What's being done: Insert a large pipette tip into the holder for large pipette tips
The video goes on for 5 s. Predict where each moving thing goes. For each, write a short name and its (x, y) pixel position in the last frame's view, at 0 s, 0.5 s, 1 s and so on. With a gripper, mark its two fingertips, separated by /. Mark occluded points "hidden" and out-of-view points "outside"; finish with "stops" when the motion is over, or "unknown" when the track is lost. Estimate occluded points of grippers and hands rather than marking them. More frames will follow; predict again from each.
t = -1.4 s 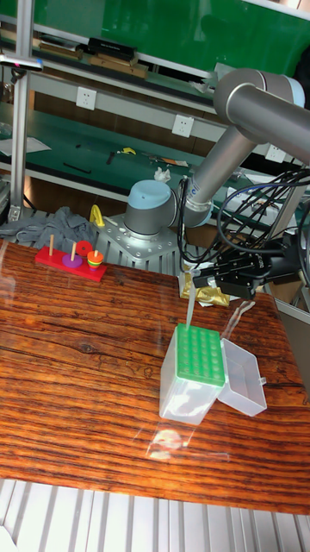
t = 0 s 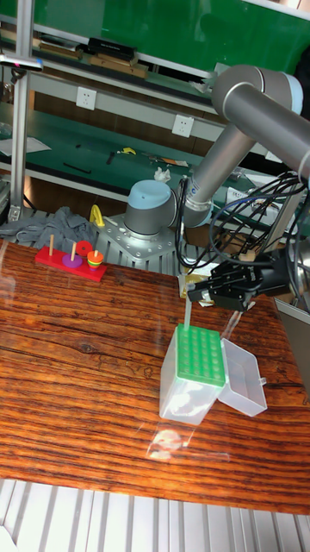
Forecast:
large translucent pipette tip: (188, 315) (185, 322) (182, 328) (179, 335) (174, 349) (171, 354) stops
black robot gripper: (189, 296)/(190, 289) (185, 305)/(187, 297) (182, 311)/(183, 303) (179, 315)/(180, 306) (175, 321)/(175, 303) (187, 326)/(186, 307) (209, 332)/(209, 316) (258, 343)/(258, 325) (301, 354)/(301, 332) (297, 358)/(295, 333) outside

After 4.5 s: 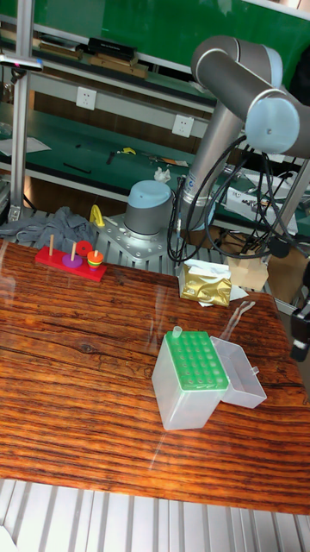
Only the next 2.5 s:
black robot gripper: (297, 358)/(295, 333) outside outside outside outside (287, 336)/(278, 309)

